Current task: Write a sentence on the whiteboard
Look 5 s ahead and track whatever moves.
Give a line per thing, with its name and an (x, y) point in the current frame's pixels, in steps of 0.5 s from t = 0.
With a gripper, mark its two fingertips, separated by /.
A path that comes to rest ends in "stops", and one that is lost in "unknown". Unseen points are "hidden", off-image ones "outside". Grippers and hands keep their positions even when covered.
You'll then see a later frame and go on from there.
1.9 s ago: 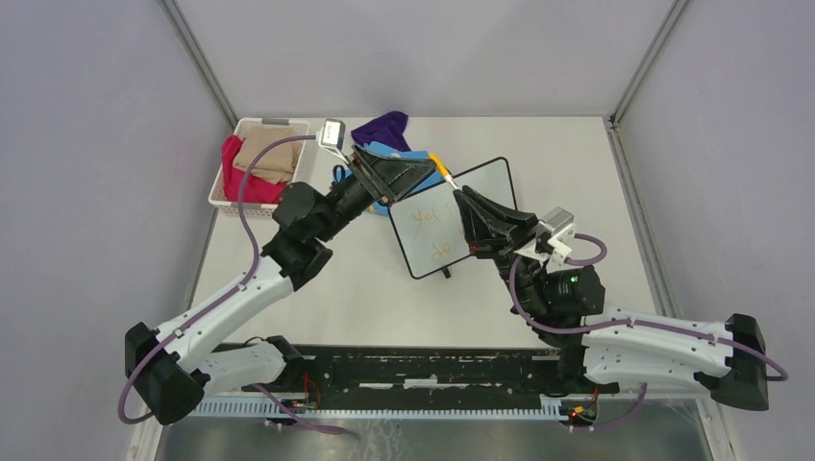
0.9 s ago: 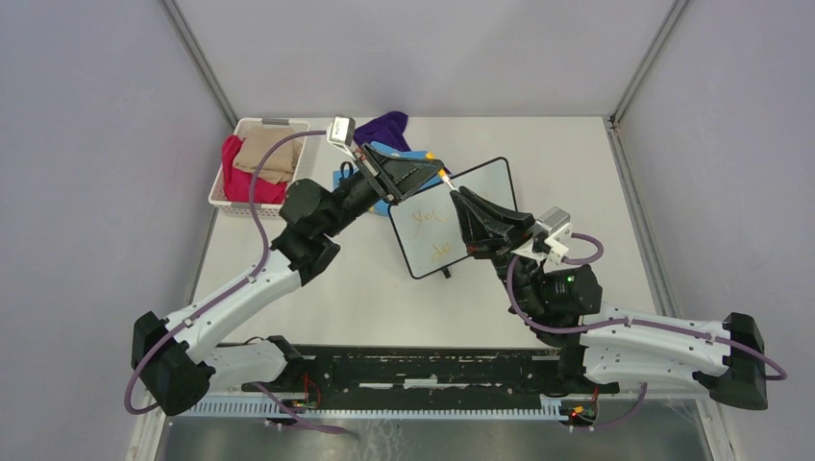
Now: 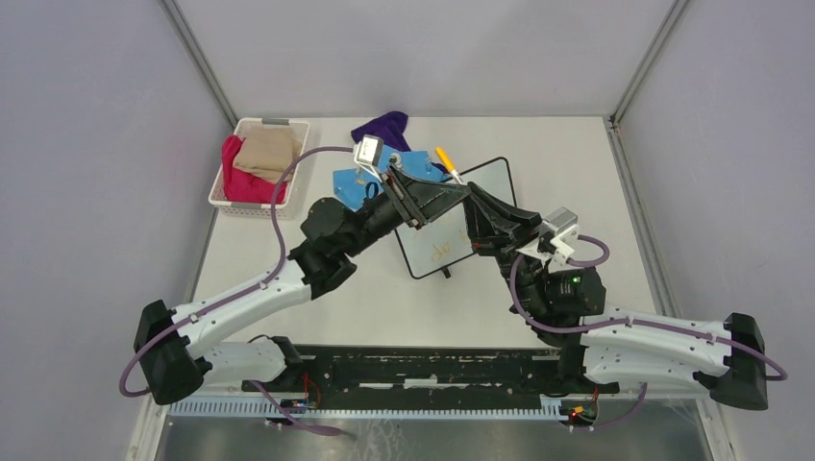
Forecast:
white marker with orange cap: (462, 185) (461, 187) (460, 188) (456, 190) (434, 202) (408, 223) (404, 236) (401, 247) (399, 247) (394, 245) (376, 243)
robot's left gripper: (467, 187)/(468, 185) (451, 174)/(451, 173) (460, 179)/(459, 178) (459, 178)/(459, 178) (426, 175)/(427, 175) (405, 232)/(407, 233) (406, 239)/(407, 240) (403, 236)/(404, 238) (401, 237)/(404, 240) (406, 244)/(406, 244) (374, 235)/(374, 235)
robot's right gripper: (464, 183)/(467, 182) (465, 187)/(468, 185) (463, 188)/(466, 186) (452, 197)/(467, 186) (471, 217)/(498, 198) (425, 248)/(443, 226) (408, 258)/(418, 242) (402, 263)/(410, 248) (400, 259)/(400, 259) (400, 259)/(400, 259) (426, 252)/(447, 231)

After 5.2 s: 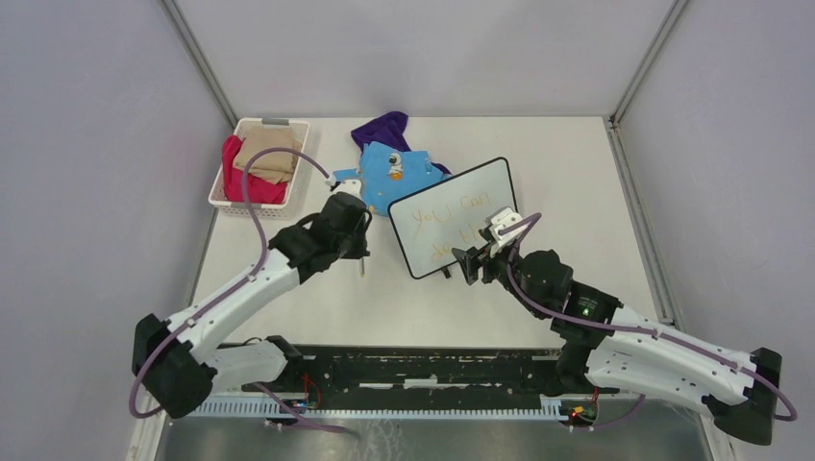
white marker with orange cap: (365, 243) (351, 249) (357, 242) (373, 230) (390, 220) (407, 214) (445, 196) hidden hidden (563, 191) (564, 195)
robot's left gripper: (362, 242)/(362, 242) (349, 249)/(349, 249) (351, 243)/(351, 243) (379, 211)/(379, 211) (394, 220)/(394, 220) (397, 222)/(397, 222) (367, 204)/(386, 211) (316, 207)/(343, 205) (312, 218)/(339, 216) stops
robot's right gripper: (454, 248)/(478, 230) (466, 248)/(491, 231) (463, 249)/(488, 231) (404, 261)/(420, 237) (382, 250)/(393, 230) (383, 242)/(387, 235) (436, 207)/(437, 207) (552, 189)/(552, 189) (556, 201)/(556, 202) (563, 198)/(564, 198) (563, 205)/(569, 208)

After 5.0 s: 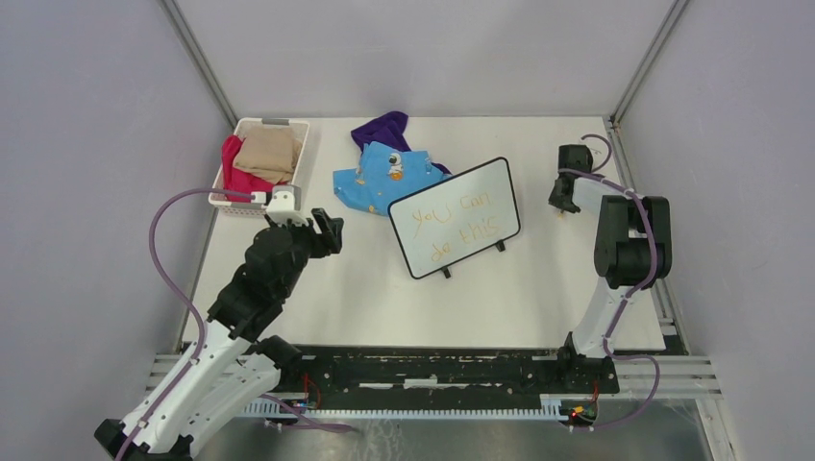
robot's left gripper: (313, 219)/(340, 218) (313, 219)/(340, 218) (313, 219)/(341, 218) (313, 219)/(341, 218) (313, 220)/(343, 219) (315, 219)/(348, 216) (322, 217)/(356, 210) (325, 187)/(363, 178) (323, 134)/(362, 124) (319, 154)/(359, 151) (330, 156)/(371, 154)
robot's right gripper: (563, 205)/(569, 208) (563, 205)/(570, 208) (562, 205)/(571, 209) (560, 206)/(571, 210) (553, 168)/(570, 177) (520, 125)/(562, 129) (514, 175)/(555, 170) (505, 173)/(550, 178) (462, 139)/(515, 138) (494, 158)/(545, 156) (542, 186)/(589, 192)

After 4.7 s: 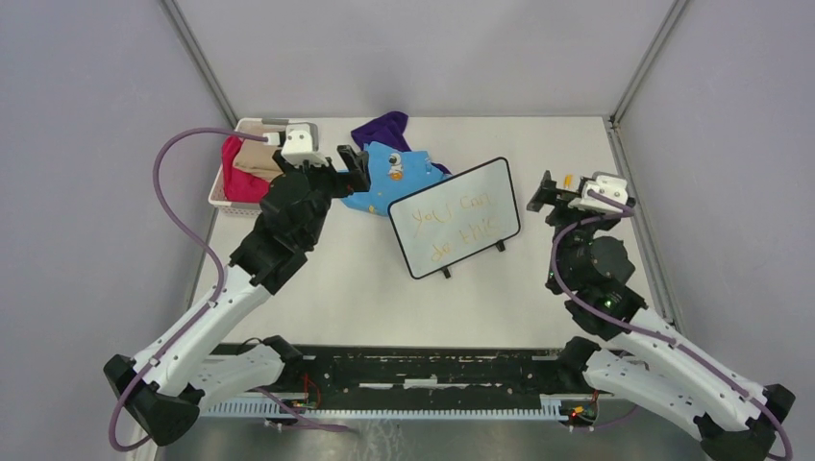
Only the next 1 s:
robot's left gripper: (325, 154)/(365, 151) (335, 159)/(376, 159) (340, 163)/(381, 164)
robot's right gripper: (546, 170)/(595, 179) (545, 183)/(594, 188) (516, 188)/(560, 188)

